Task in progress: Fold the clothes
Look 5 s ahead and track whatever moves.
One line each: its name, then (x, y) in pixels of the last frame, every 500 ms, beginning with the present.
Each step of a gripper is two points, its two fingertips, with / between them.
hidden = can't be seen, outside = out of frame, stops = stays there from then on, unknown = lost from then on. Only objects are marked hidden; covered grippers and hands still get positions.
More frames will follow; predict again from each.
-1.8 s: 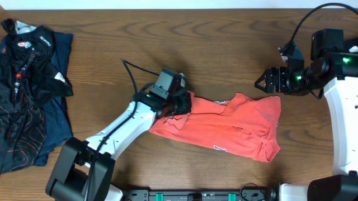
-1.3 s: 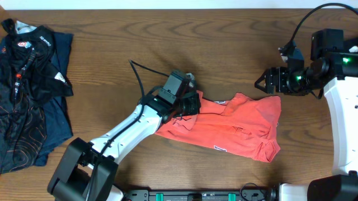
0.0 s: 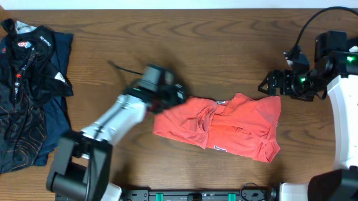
red t-shirt: (220, 125) (220, 125) (220, 125) (220, 125) (220, 125) (219, 125) (217, 125) (218, 122) (227, 112) (232, 105) (225, 105)
robot's left gripper: (168, 104)/(186, 96) (134, 101)/(152, 90) (133, 101)/(151, 91) (136, 102)/(154, 92) (136, 102)/(154, 92) (136, 102)/(154, 92) (136, 103)/(154, 93) (136, 103)/(154, 93) (136, 103)/(154, 93) (136, 103)/(155, 94) (142, 105)/(162, 98)
robot's right gripper: (259, 89)/(284, 94) (247, 105)/(267, 114) (258, 113)/(273, 127) (259, 104)/(268, 113) (277, 114)/(298, 129) (255, 109)/(278, 118) (253, 115)/(253, 115) (263, 101)/(263, 101) (274, 86)/(274, 86) (254, 78)/(254, 78) (236, 82)/(236, 82)

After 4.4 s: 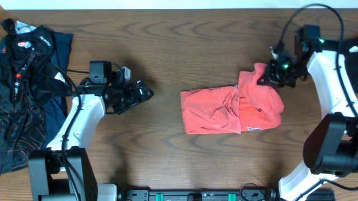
red t-shirt: (234, 105) (227, 105) (220, 106) (211, 109) (207, 110) (207, 110) (208, 110) (207, 110) stops
robot's left gripper: (135, 103)/(153, 94) (141, 105)/(160, 97) (144, 106)/(164, 99) (143, 106)/(164, 99) (138, 105)/(160, 98) (128, 103)/(150, 95) (114, 100)/(135, 88) stops
robot's right gripper: (258, 82)/(258, 82) (241, 81)/(241, 81) (227, 79)/(227, 79) (208, 87)/(208, 87) (198, 88)/(202, 90) (189, 95)/(190, 96) (210, 82)/(210, 82) (194, 89)/(194, 89) (174, 105)/(178, 104) (212, 80)/(221, 80) (223, 100)/(226, 100)

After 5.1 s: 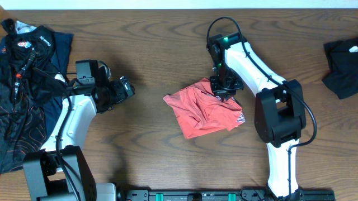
red t-shirt: (205, 108) (204, 109) (203, 111) (203, 112) (204, 112) (201, 113) (193, 115) (187, 116) (185, 116) (189, 115) (210, 89)
robot's right gripper: (223, 101)/(225, 100) (198, 114)/(201, 113) (183, 120)/(191, 116) (196, 101)/(213, 98) (220, 87)/(239, 89) (214, 98)/(229, 102) (206, 106)/(215, 110) (202, 101)/(208, 103) (197, 104)/(199, 104) (201, 105)/(201, 105) (220, 68)/(220, 67)

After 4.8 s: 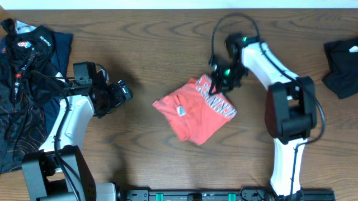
red t-shirt: (196, 109) (232, 58) (289, 54) (300, 47) (307, 31) (310, 13) (313, 16) (316, 20) (315, 22) (307, 22) (331, 45)
robot's left gripper: (112, 106)/(132, 93) (113, 106)/(133, 93) (132, 100)/(153, 91) (153, 106)/(175, 99) (168, 109)/(190, 104) (173, 112)/(195, 107) (174, 113)/(196, 107) (174, 113)/(196, 107) stops
robot's right gripper: (212, 91)/(212, 91) (235, 45)/(235, 45) (298, 38)/(298, 38) (324, 37)/(325, 37) (323, 14)/(324, 14) outside outside (356, 24)/(356, 24) outside (328, 9)/(328, 9) outside

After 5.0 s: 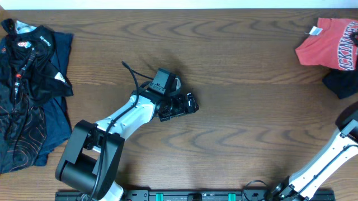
red t-shirt: (331, 45) (338, 47) (346, 50) (350, 57) (352, 65) (352, 68) stops
folded dark garment: (345, 70) (346, 72) (347, 73) (351, 80) (354, 86) stops
robot's left gripper: (177, 114)/(198, 108) (178, 114)/(199, 108) (178, 114)/(199, 108) (179, 115)/(200, 108) (179, 115)/(200, 108) (179, 115)/(200, 108) (179, 114)/(200, 108) (179, 114)/(200, 108) (161, 101)/(180, 92) (119, 70)/(145, 63) (70, 92)/(105, 83)
robot's right gripper: outside outside outside outside outside outside outside outside outside (352, 8)/outside (340, 25)/outside

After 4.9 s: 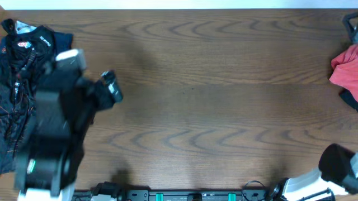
robot's left gripper: (78, 83)/(112, 74) (56, 125)/(94, 116) (57, 126)/(95, 118) (57, 126)/(95, 117) (56, 124)/(94, 115) (56, 124)/(94, 115) (56, 125)/(95, 117) (53, 120)/(92, 111) (65, 77)/(106, 77) (81, 92)/(118, 95) (87, 105)/(121, 107)
robot's right gripper: (344, 20)/outside (329, 46)/outside (302, 97)/(340, 86) (266, 162)/(302, 139) (270, 155)/(309, 133) stops

